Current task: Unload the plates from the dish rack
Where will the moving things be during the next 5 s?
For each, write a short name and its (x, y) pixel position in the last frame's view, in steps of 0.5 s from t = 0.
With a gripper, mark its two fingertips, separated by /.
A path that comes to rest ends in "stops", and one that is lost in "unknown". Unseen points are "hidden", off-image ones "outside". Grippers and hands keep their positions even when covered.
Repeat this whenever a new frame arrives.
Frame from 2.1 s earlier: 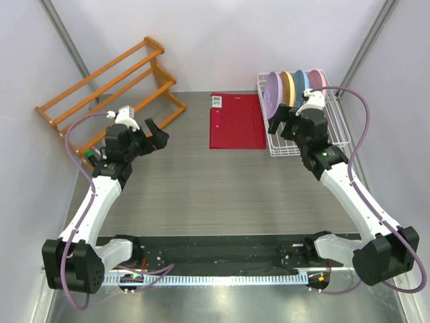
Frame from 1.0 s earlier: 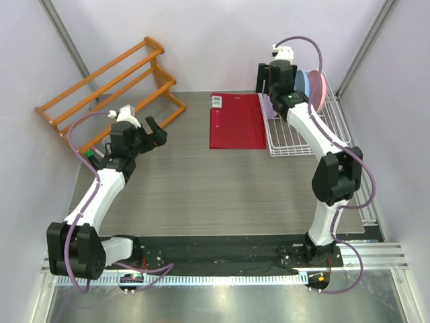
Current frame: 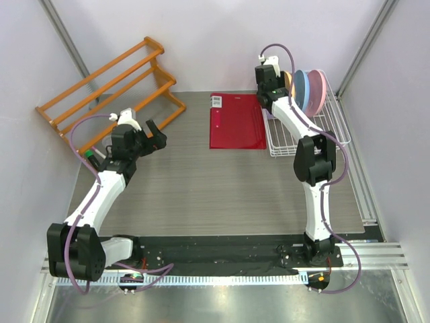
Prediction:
purple plate: (273, 96) hidden hidden (255, 85) (224, 129) (210, 143) (210, 142) (210, 145) (194, 162) (185, 169) (180, 170)
robot's left gripper: (145, 143)/(165, 136) (145, 144)/(165, 137) (145, 146)/(165, 138) (155, 144)/(174, 137) (178, 138)/(196, 136) (182, 140)/(195, 139) (180, 142)/(187, 141) (187, 143)/(187, 143) (171, 162)/(171, 162) (156, 172)/(161, 170) (148, 174)/(169, 166)
robot's right gripper: (273, 93)/(282, 91) (284, 92)/(284, 91) (283, 82)/(284, 82) (279, 75)/(280, 75) (244, 128)/(245, 128) (231, 140)/(232, 140) (234, 139)/(235, 139) (230, 140)/(240, 140) (244, 131)/(264, 133) (271, 111)/(292, 114) (282, 91)/(301, 91)

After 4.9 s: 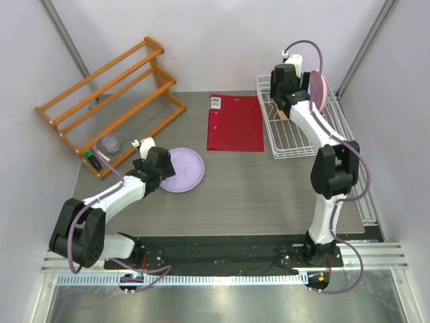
yellow plate: (286, 96) (286, 96) (285, 92) (284, 79) (256, 111) (225, 145) (213, 152) (204, 154) (187, 159) (181, 166) (181, 170)
robot's left gripper: (150, 175)/(168, 168) (146, 166)/(168, 157) (147, 166)/(169, 158) (149, 167)/(171, 159) (161, 158)/(182, 153) (175, 152)/(194, 148) (186, 154)/(192, 153) (186, 152)/(186, 152) (162, 160)/(163, 160) (158, 169)/(159, 168) (149, 173)/(169, 165)
robot's right gripper: (281, 91)/(302, 92) (287, 92)/(296, 91) (292, 90)/(294, 89) (295, 79)/(297, 79) (282, 95)/(285, 95) (243, 150)/(245, 150) (232, 150)/(233, 150) (229, 152)/(236, 153) (236, 150)/(247, 151) (246, 144)/(258, 145) (275, 113)/(290, 116)

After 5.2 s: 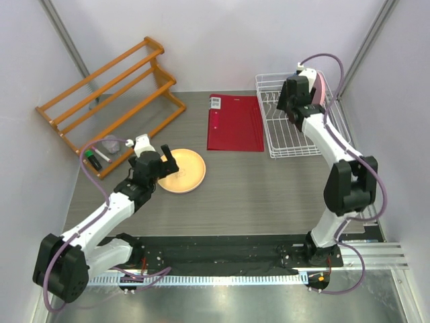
blue plate: (298, 94) hidden hidden hidden (297, 74) (259, 107) (226, 142) (217, 148) (204, 152) (186, 157) (179, 165)
robot's left gripper: (152, 167)/(174, 159) (166, 158)/(187, 154) (168, 159)/(189, 155) (169, 159)/(189, 155) (169, 159)/(189, 155) (173, 153)/(193, 151) (180, 154)/(198, 152) (187, 153)/(194, 152) (189, 152)/(190, 152) (165, 160)/(165, 160) (158, 169)/(158, 169)
robot's right gripper: (285, 102)/(300, 106) (294, 89)/(308, 90) (305, 92)/(309, 92) (306, 92)/(308, 92) (316, 73)/(318, 73) (284, 108)/(286, 108) (246, 149)/(247, 149) (236, 151)/(237, 151) (230, 153)/(237, 155) (243, 147)/(254, 148) (269, 129)/(282, 132)

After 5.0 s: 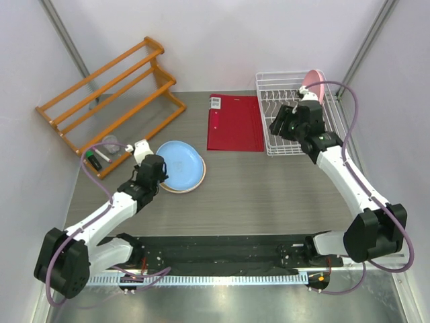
pink plate: (312, 93) hidden (312, 93) (312, 93) (313, 89) (310, 82) (281, 93) (232, 143) (218, 151) (208, 154) (186, 159)
robot's left gripper: (157, 169)/(159, 169) (149, 174)/(170, 165) (168, 159)/(189, 155) (173, 161)/(194, 158) (174, 162)/(195, 158) (174, 161)/(194, 158) (173, 155)/(193, 152) (180, 153)/(198, 150) (190, 153)/(197, 152) (189, 155)/(190, 155) (162, 161)/(163, 161)
robot's right gripper: (271, 126)/(284, 129) (297, 99)/(318, 105) (312, 88)/(333, 91) (322, 95)/(325, 95) (323, 93)/(324, 93) (333, 82)/(335, 82) (294, 104)/(295, 105) (252, 150)/(253, 150) (240, 155)/(241, 155) (232, 154)/(243, 157) (234, 157)/(246, 159)

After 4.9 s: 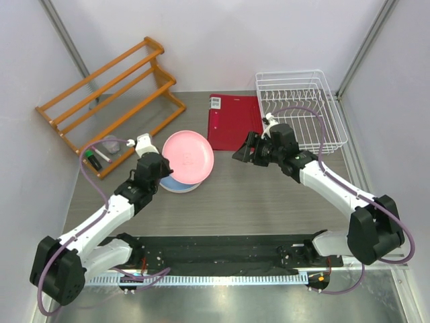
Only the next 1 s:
pink plate: (187, 157) (180, 164) (181, 168)
robot's left gripper: (166, 160)/(167, 160) (159, 168)/(160, 167) (147, 173)/(169, 164)

